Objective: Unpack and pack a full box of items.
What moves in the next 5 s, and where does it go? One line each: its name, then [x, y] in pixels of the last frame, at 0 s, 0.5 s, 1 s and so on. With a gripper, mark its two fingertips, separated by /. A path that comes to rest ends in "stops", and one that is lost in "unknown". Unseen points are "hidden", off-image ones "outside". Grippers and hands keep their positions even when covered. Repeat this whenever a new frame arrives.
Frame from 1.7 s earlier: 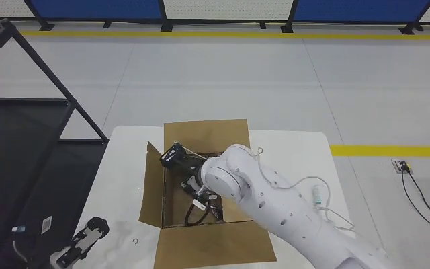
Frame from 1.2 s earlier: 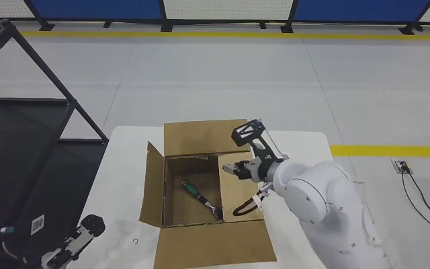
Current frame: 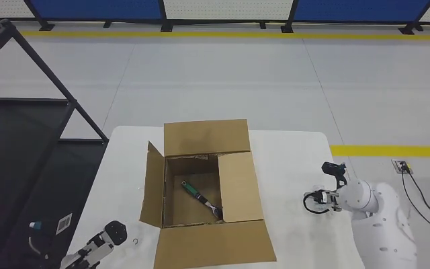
small white bottle: [317, 197] [281, 188] [245, 179] [209, 170] hidden hidden hidden [210, 190] stops
robot's left gripper: [123, 225]/[108, 248] [121, 225]/[106, 248] [117, 225]/[100, 246] [99, 219]/[81, 236] [106, 217]/[90, 234] [104, 218]/[87, 236] [107, 218]/[91, 237] [117, 212]/[104, 233] [139, 208]/[141, 230] [175, 207]/[178, 212] [194, 206]/[199, 209]
robot's right gripper: [303, 195]/[338, 204] [310, 189]/[316, 190] [273, 159]/[280, 158] [207, 176]/[213, 170] [190, 193]/[195, 187] [194, 187]/[204, 177] [191, 186]/[204, 174] [186, 183]/[211, 159] [211, 176]/[247, 150] [244, 165]/[245, 164] [268, 202]/[275, 194]

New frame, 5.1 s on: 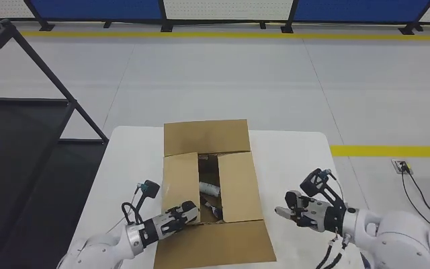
cardboard box: [212, 192] [212, 192] [210, 185] [210, 180] [210, 180] [210, 180] [210, 180] [210, 180] [210, 180] [211, 184] [212, 188]
robot's left gripper: [196, 206]/[200, 209] [196, 204]/[201, 207] [198, 204]/[200, 206] [148, 165]/[150, 166] [125, 168]/[125, 168] [130, 151]/[143, 153] [137, 141]/[155, 141] [148, 132]/[165, 128] [163, 134]/[176, 129] [171, 136]/[179, 143] [177, 151]/[177, 167]
robot's right gripper: [274, 212]/[287, 197] [273, 262]/[291, 226] [262, 258]/[264, 248] [257, 222]/[257, 222] [241, 195]/[241, 195] [233, 190]/[233, 190] [234, 193]/[234, 193] [230, 201]/[230, 201] [228, 204]/[228, 204] [230, 196]/[231, 196] [232, 195]/[232, 194]

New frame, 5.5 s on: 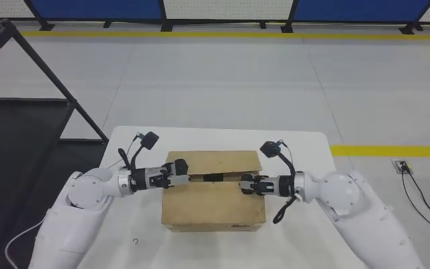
robot's left gripper: [186, 165]/[189, 179] [189, 172]/[192, 184] [186, 164]/[189, 176] [146, 141]/[143, 143] [137, 145]/[131, 144] [126, 163]/[105, 160] [132, 174]/[110, 167] [147, 208]/[130, 183] [161, 199]/[144, 174] [170, 197]/[152, 172] [170, 204]/[153, 178]
robot's right gripper: [238, 184]/[239, 184] [247, 178]/[247, 178] [248, 177]/[248, 177] [247, 178]/[247, 178] [239, 178]/[255, 179] [234, 179]/[253, 178] [233, 178]/[252, 177] [232, 181]/[251, 179] [230, 186]/[249, 182] [227, 188]/[247, 182] [226, 188]/[246, 182]

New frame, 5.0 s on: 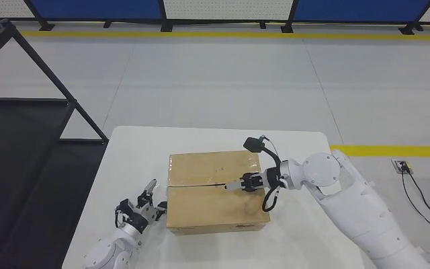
clear tape strip: [159, 188] [158, 187] [157, 187] [159, 188] [159, 188] [155, 185] [158, 183] [160, 184] [158, 180] [154, 173] [153, 169]
robot's left gripper: [170, 204]/[153, 178] [157, 195]/[139, 173] [152, 211]/[142, 190] [169, 202]/[145, 177] [165, 192]/[138, 171] [150, 186]/[121, 169] [156, 191]/[128, 173] [165, 195]/[139, 176] [157, 178]/[124, 168] [151, 167]/[115, 159] [145, 165]/[104, 160]

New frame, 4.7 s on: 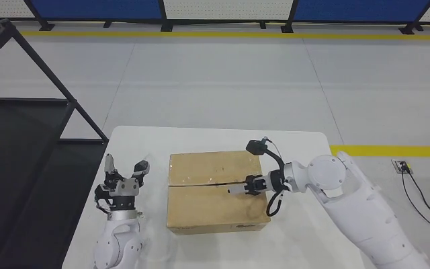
clear tape strip: [153, 169] [153, 168] [165, 174] [177, 180] [175, 180] [174, 179] [172, 178] [170, 177] [170, 177] [173, 176] [186, 180]
robot's left gripper: [145, 163]/[106, 156] [145, 164]/[103, 162] [160, 163]/[123, 159] [190, 178]/[169, 174] [164, 178]/[130, 175] [156, 190]/[132, 172] [164, 184]/[146, 165] [158, 171]/[148, 163] [155, 160]/[154, 160] [179, 163]/[179, 163] [200, 166]/[200, 165]
robot's right gripper: [229, 192]/[249, 184] [229, 193]/[249, 185] [229, 195]/[249, 187] [230, 197]/[250, 188] [230, 196]/[249, 187] [228, 194]/[247, 185] [229, 194]/[248, 185] [229, 194]/[248, 185] [229, 189]/[247, 181] [234, 182]/[251, 180] [233, 183]/[250, 181]

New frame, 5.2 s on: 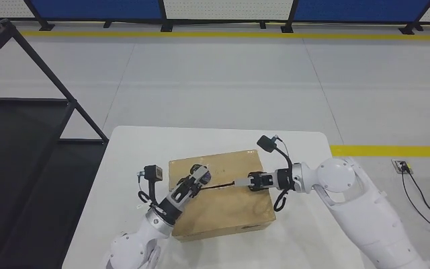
clear tape strip: [190, 182] [198, 184] [203, 184] [203, 184] [206, 184] [209, 185] [213, 187] stops
robot's left gripper: [206, 166]/[206, 166] [216, 171]/[216, 171] [215, 178]/[220, 171] [218, 178]/[218, 170] [152, 154]/[121, 145] [148, 164]/[118, 154] [144, 166]/[113, 156] [144, 166]/[114, 156] [143, 165]/[112, 154] stops
robot's right gripper: [234, 183]/[250, 181] [238, 182]/[253, 180] [237, 184]/[252, 181] [237, 182]/[252, 179] [230, 180]/[247, 177] [222, 175]/[241, 173] [220, 165]/[239, 166] [217, 169]/[237, 170] [211, 172]/[227, 173] [207, 158]/[220, 168] [203, 170]/[220, 176]

